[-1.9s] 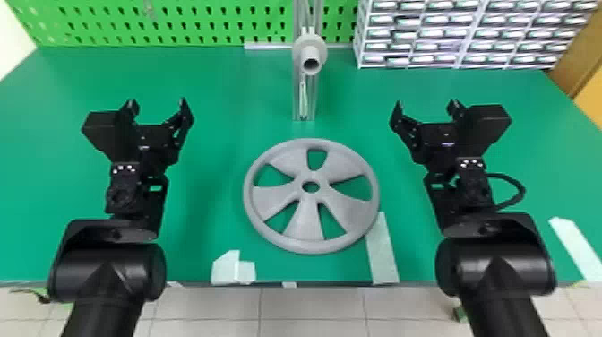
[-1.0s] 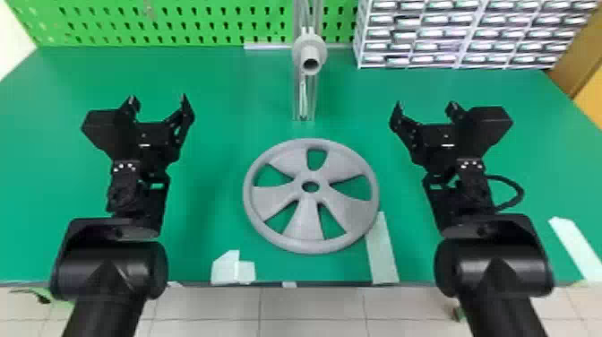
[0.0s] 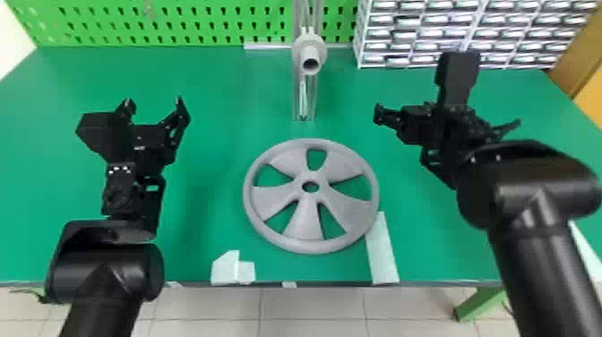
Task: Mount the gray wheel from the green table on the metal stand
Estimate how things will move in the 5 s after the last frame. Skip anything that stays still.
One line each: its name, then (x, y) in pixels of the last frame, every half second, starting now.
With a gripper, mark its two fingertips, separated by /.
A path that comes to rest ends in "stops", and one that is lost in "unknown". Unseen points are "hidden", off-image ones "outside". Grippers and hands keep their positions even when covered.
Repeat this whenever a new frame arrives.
robot's left gripper: (132, 95)/(177, 94) (134, 95)/(179, 95) (135, 96)/(181, 97) (140, 94)/(184, 97) (143, 92)/(188, 96) stops
robot's right gripper: (381, 103)/(426, 101) (372, 109)/(416, 105) (366, 128)/(406, 126) (363, 136)/(402, 134) (360, 147)/(397, 146) (357, 158)/(394, 157) (357, 168)/(394, 165) (358, 173)/(395, 170) (355, 179)/(391, 174) (356, 182)/(392, 176) (356, 187)/(392, 181)

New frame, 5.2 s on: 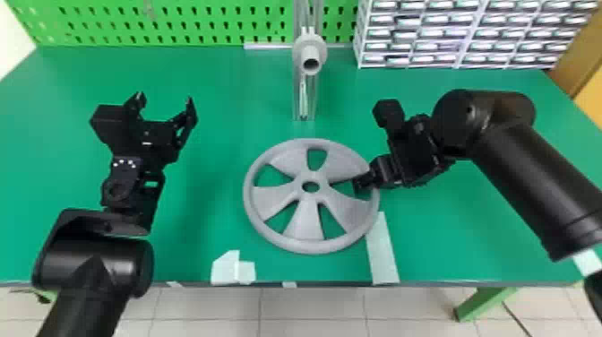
gray five-spoke wheel: (311, 194) (311, 194) (312, 195) (312, 197) (314, 196) (310, 188) (304, 180) (303, 174) (310, 168) (310, 169) (308, 163)
robot's left gripper: (144, 89)/(188, 94) (144, 88)/(188, 93) (144, 88)/(188, 94) (146, 89)/(189, 95) (145, 90)/(189, 95) (144, 91)/(188, 96) (142, 91)/(186, 96) (138, 92)/(181, 96) (132, 91)/(177, 94) (128, 90)/(173, 92) (126, 91)/(171, 93)
robot's right gripper: (357, 189)/(389, 183) (360, 189)/(381, 185) (364, 188)/(376, 185) (366, 186)/(371, 185) (367, 184)/(371, 183) (365, 170)/(370, 169) (358, 164)/(363, 163) (361, 154)/(366, 153) (373, 150)/(379, 149) stops

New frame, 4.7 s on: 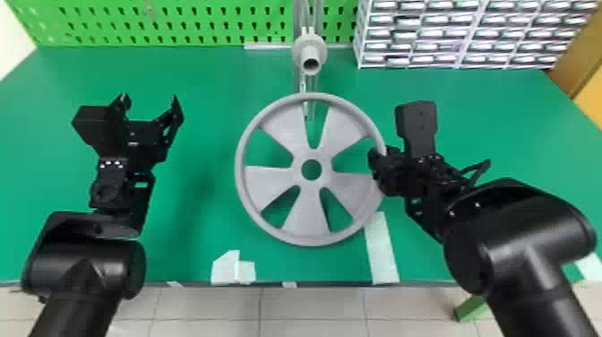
gray five-spoke wheel: (310, 169) (307, 159) (304, 148) (304, 137) (306, 125) (310, 116) (310, 104) (307, 92) (303, 80) (301, 76) (299, 76)
robot's left gripper: (128, 90)/(172, 92) (125, 92)/(169, 94) (122, 95)/(166, 95) (123, 100)/(168, 100) (135, 115)/(180, 114) (145, 126)/(191, 127) (157, 145)/(201, 145) (181, 146)/(217, 147) (202, 130)/(238, 134) (218, 123)/(252, 127) (222, 115)/(254, 117)
robot's right gripper: (375, 148)/(381, 147) (374, 140)/(380, 138) (376, 118)/(383, 117) (381, 105)/(388, 104) (384, 94)/(391, 93) (391, 88)/(398, 87) (394, 83)/(401, 83) (388, 72)/(395, 72) (389, 64)/(397, 64) stops

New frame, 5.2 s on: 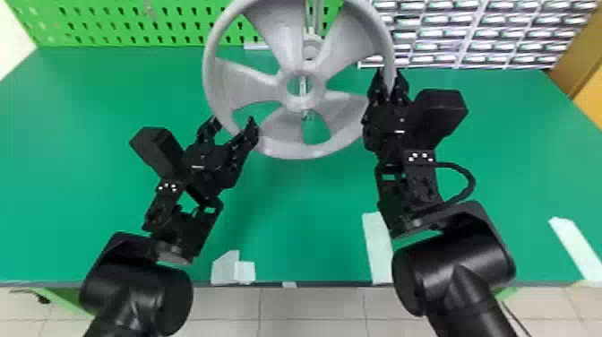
gray five-spoke wheel: (299, 75) (296, 77) (296, 74) (298, 69) (302, 66) (309, 61) (310, 58) stops
robot's left gripper: (223, 114)/(254, 115) (230, 108)/(251, 108) (236, 94)/(251, 94) (237, 83)/(250, 82) (239, 84)/(252, 83) (244, 73)/(256, 72) (243, 65)/(256, 64) (243, 63)/(256, 61) (244, 63)/(257, 62) (240, 62)/(252, 61) (235, 60)/(247, 59)
robot's right gripper: (387, 63)/(395, 63) (383, 65)/(391, 66) (382, 66)/(390, 66) (386, 62)/(393, 63) (391, 61)/(398, 62) (395, 62)/(402, 62) (396, 59)/(402, 60) (398, 58)/(405, 59) (399, 58)/(406, 59) (395, 60)/(402, 61) (393, 59)/(399, 60)

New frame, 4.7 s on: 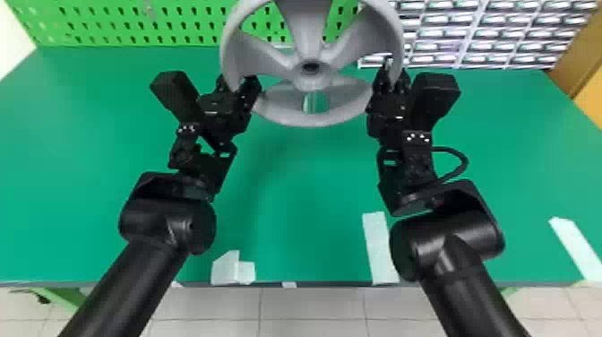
robot's left gripper: (236, 61)/(249, 60) (236, 62)/(248, 61) (236, 67)/(249, 66) (236, 63)/(248, 62) (234, 63)/(246, 63) (231, 61)/(243, 60) (230, 60)/(242, 59) (230, 66)/(242, 65) (228, 65)/(240, 64) stops

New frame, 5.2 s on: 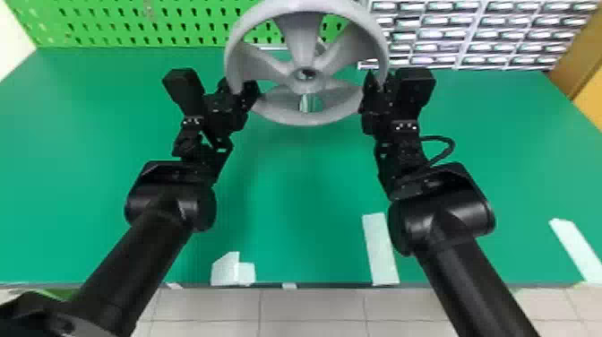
robot's left gripper: (223, 67)/(235, 66) (224, 69)/(236, 69) (230, 67)/(242, 67) (236, 68)/(248, 68) (241, 70)/(252, 70) (239, 67)/(251, 67) (237, 65)/(249, 65) (235, 65)/(247, 65) (233, 63)/(245, 63) (228, 61)/(240, 61) (226, 58)/(237, 58)
robot's right gripper: (393, 64)/(399, 64) (393, 65)/(399, 65) (389, 66)/(396, 66) (389, 64)/(395, 64) (389, 63)/(395, 63) (389, 59)/(395, 59) (387, 55)/(393, 54) stops

